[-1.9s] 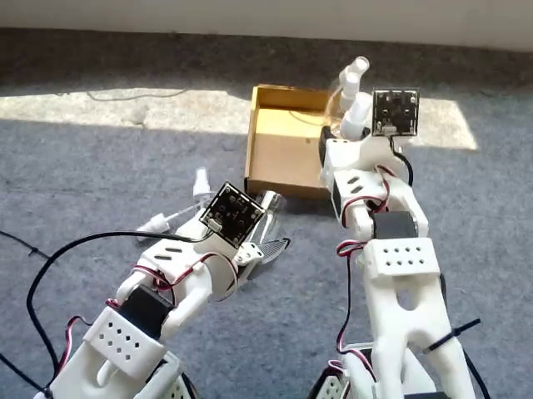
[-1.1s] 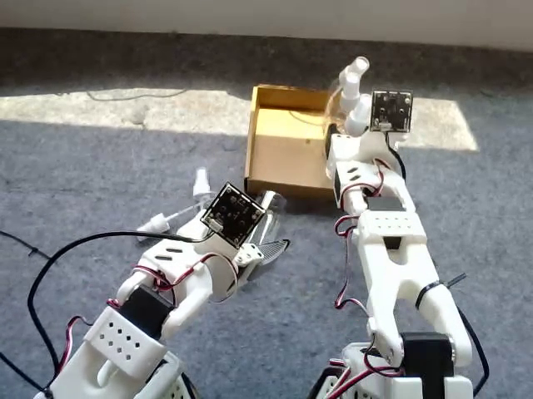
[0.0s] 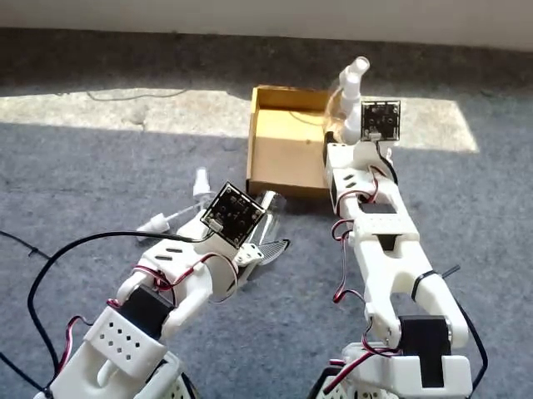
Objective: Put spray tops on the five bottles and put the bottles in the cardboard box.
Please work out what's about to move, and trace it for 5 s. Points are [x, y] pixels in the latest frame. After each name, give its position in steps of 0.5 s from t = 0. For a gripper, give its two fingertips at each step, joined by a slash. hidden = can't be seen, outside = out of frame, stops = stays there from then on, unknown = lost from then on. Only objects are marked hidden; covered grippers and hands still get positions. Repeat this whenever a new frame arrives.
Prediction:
clear bottle with white spray top: [350, 143] [350, 143] [354, 147] [360, 141] [355, 146] [349, 153] stops
left gripper: [248, 216]/[289, 241] [248, 216]/[289, 241] [248, 216]/[289, 241] [248, 216]/[289, 241] [248, 219]/[288, 244] [248, 219]/[288, 244] [248, 219]/[288, 244] [168, 192]/[217, 206] [87, 165]/[146, 168] [17, 155]/[72, 152] outside
right gripper: [329, 132]/[370, 137] [329, 132]/[370, 137] [333, 136]/[373, 140] [341, 120]/[383, 127] [341, 125]/[384, 130] [342, 124]/[388, 130] [344, 121]/[394, 128] [306, 146]/[356, 142] [267, 170]/[317, 157] [244, 222]/[286, 206] [241, 238]/[280, 225]

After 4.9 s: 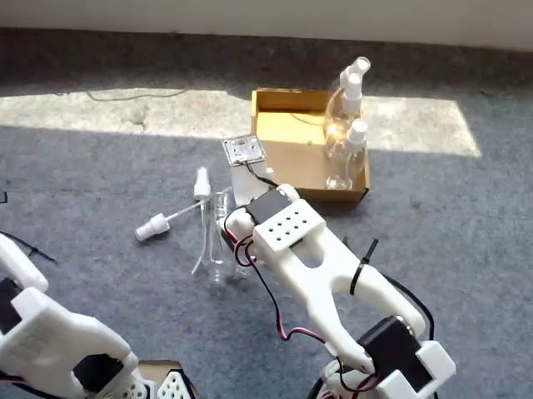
clear plastic bottle: [260, 234] [261, 234] [302, 238] [366, 242] hidden hidden hidden hidden hidden hidden hidden
left gripper: outside outside outside outside [90, 218]/[137, 233] [131, 233]/[174, 239] [141, 241]/[183, 249] stops
right gripper: [240, 238]/[281, 224] [246, 239]/[277, 230] [286, 247]/[318, 238] [370, 252]/[403, 248] [460, 264]/[491, 268] [478, 254]/[508, 261] [465, 254]/[498, 260] [469, 259]/[496, 252] [474, 265]/[493, 244] [478, 271]/[492, 239] [480, 277]/[496, 244]

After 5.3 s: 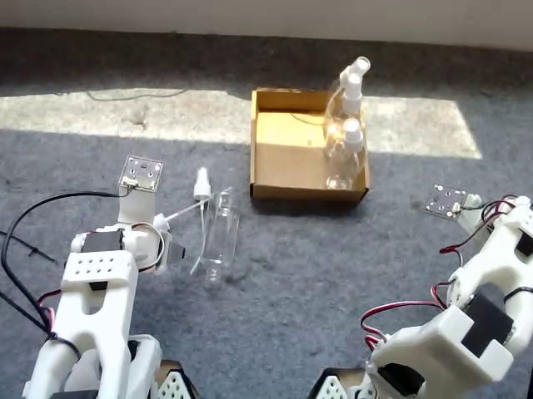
right gripper: [481, 280]/[498, 247] [491, 270]/[510, 239] [486, 274]/[510, 251] [481, 278]/[510, 262] [475, 275]/[509, 265] [473, 266]/[511, 261] [487, 274]/[523, 277] [478, 272]/[515, 272] [475, 255]/[513, 253] [457, 224]/[496, 214] [498, 244]/[518, 216]

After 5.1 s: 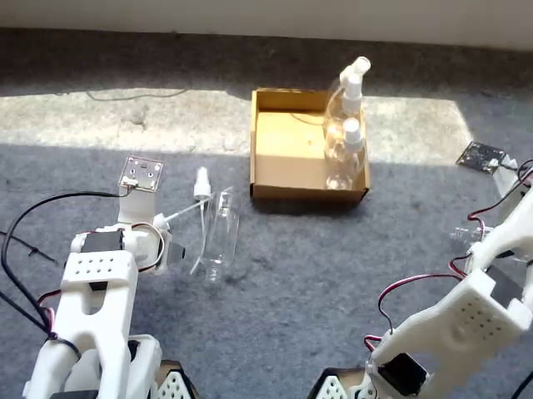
clear plastic bottle: [496, 244] hidden [500, 229] hidden hidden hidden hidden [493, 226] [491, 221] hidden hidden
right gripper: [505, 251]/[521, 219] [496, 251]/[512, 219] [513, 209]/[531, 185] [493, 224]/[516, 199] [469, 233]/[502, 217] [447, 232]/[486, 230] [445, 225]/[485, 236] [457, 209]/[501, 223] [453, 180]/[503, 194] [412, 228]/[461, 236] [415, 233]/[462, 237]

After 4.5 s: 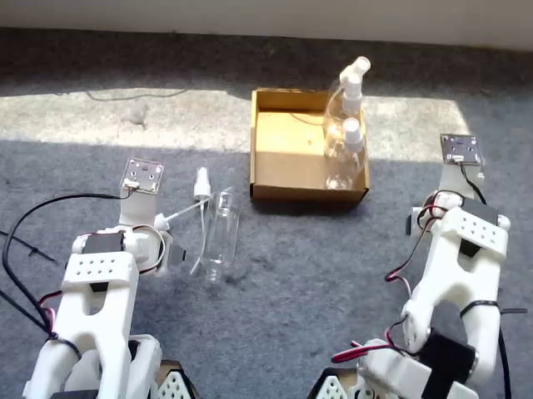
left gripper: [142, 247]/[185, 255] [142, 247]/[185, 255] [142, 247]/[185, 255] [142, 247]/[185, 255] [142, 247]/[185, 255] [142, 247]/[185, 254] [142, 246]/[184, 254] [136, 248]/[177, 253] [122, 232]/[164, 237] [123, 188]/[168, 193] [182, 162]/[220, 171]
right gripper: [412, 228]/[461, 236] [415, 233]/[462, 237] [418, 239]/[463, 238] [417, 244]/[461, 235] [415, 239]/[456, 232] [417, 246]/[458, 239] [421, 257]/[461, 249] [428, 268]/[462, 266] [431, 265]/[465, 259] [396, 277]/[430, 267] [396, 277]/[430, 267]

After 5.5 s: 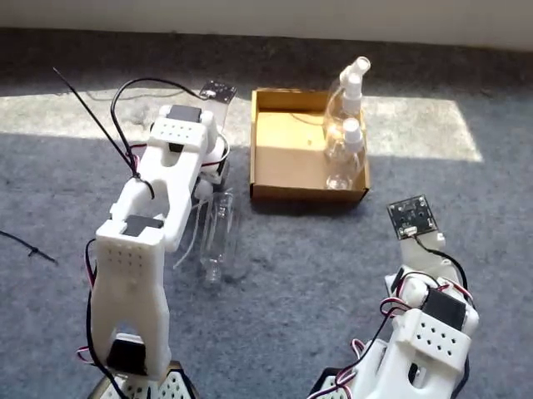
clear plastic bottle: hidden hidden [346, 213] [305, 195] [280, 199] [268, 212] [265, 217] [267, 218] [269, 217] stops
white spray top with tube: [199, 202] [184, 151] [162, 100] [160, 156] [202, 142] [251, 104] [266, 101] [269, 112] [271, 118] [273, 123] [275, 128]
white spray top with tube: [170, 219] [165, 209] [166, 207] [166, 207] hidden hidden hidden hidden hidden hidden hidden
left gripper: [198, 172]/[218, 177] [182, 125]/[202, 129] [148, 47]/[177, 48] [140, 102]/[181, 106] [186, 93]/[224, 98] [243, 56]/[276, 62] [261, 51]/[294, 58] [262, 62]/[297, 70] [264, 69]/[298, 78] [266, 76]/[299, 84] [269, 83]/[300, 91]
right gripper: [396, 277]/[430, 267] [396, 275]/[429, 265] [326, 229]/[365, 218] [284, 199]/[323, 189] [259, 199]/[297, 186] [245, 210]/[282, 192] [240, 215]/[276, 191] [243, 218]/[276, 189] [246, 219]/[279, 188] [248, 219]/[281, 188] [249, 219]/[283, 188]

